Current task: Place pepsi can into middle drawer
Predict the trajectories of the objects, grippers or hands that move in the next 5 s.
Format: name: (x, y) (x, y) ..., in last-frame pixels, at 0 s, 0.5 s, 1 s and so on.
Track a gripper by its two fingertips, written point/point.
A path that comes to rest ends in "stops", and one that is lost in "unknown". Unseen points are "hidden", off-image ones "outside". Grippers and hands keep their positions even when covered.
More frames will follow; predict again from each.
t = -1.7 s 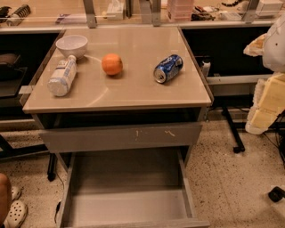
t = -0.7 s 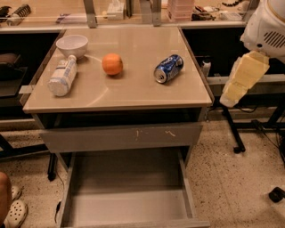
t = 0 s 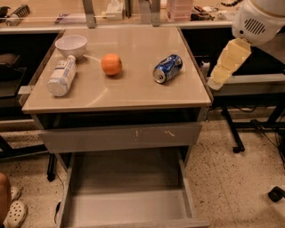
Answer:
robot gripper with yellow fingers: (213, 87)/(240, 37) (196, 84)/(235, 45) (187, 80)/(236, 55) (179, 78)/(235, 63) (167, 80)/(224, 65) (161, 70)/(220, 58) (156, 63)/(217, 55) (153, 60)/(214, 55) (150, 55)/(210, 53) (147, 47)/(205, 50) (144, 40)/(202, 45)

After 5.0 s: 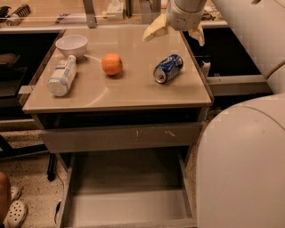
blue Pepsi can: (168, 69) (168, 69) (168, 69) (169, 69) (170, 69) (171, 70) (171, 71) (172, 72) (172, 72) (176, 73) (181, 76)
robot gripper with yellow fingers: (144, 40)/(202, 45) (145, 50)/(200, 55) (146, 57)/(198, 61) (147, 63)/(198, 66) (149, 67)/(195, 69) (152, 70)/(191, 71) (157, 71)/(187, 71) (162, 70)/(184, 71) (162, 70)/(184, 71) (166, 71)/(188, 72) (171, 74)/(194, 75)

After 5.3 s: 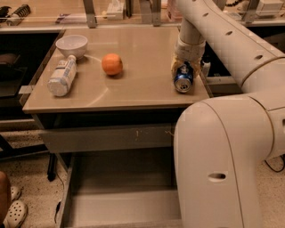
blue Pepsi can: (184, 77) (188, 83) (194, 92) (196, 95) (201, 105) (201, 107) (200, 114) (197, 125) (193, 137) (186, 150) (170, 169)
robot gripper with yellow fingers: (173, 76)/(196, 77) (176, 81)/(200, 82) (182, 90)/(207, 91) (184, 93)/(209, 94) (188, 102)/(214, 103) (188, 105)/(214, 106) (187, 111)/(214, 113) (183, 122)/(211, 124) (179, 133)/(208, 135) (171, 146)/(200, 149) (156, 164)/(184, 167)

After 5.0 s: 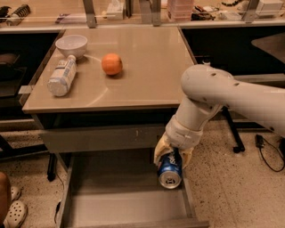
blue Pepsi can: (170, 169) (165, 174) (161, 179) (156, 183) (152, 187) (147, 187) (142, 187) (141, 187) (138, 189) (138, 191) (136, 194)
robot gripper with yellow fingers: (156, 164)/(184, 167) (152, 170)/(178, 173) (149, 173)/(173, 179) (146, 176)/(169, 185) (143, 179)/(164, 191) (140, 179)/(158, 193) (137, 177)/(153, 193) (137, 178)/(152, 194) (135, 180)/(148, 198) (135, 182)/(148, 200) (133, 184)/(146, 203)

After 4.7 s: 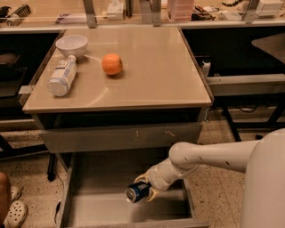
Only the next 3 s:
blue Pepsi can: (138, 191) (135, 195) (132, 198) (133, 196) (133, 196) (133, 195) (132, 193)
robot gripper with yellow fingers: (134, 182)/(148, 201) (133, 185)/(145, 204) (131, 189)/(142, 208) (132, 187)/(143, 205) (132, 187)/(143, 205) (132, 183)/(145, 208) (130, 172)/(152, 217)

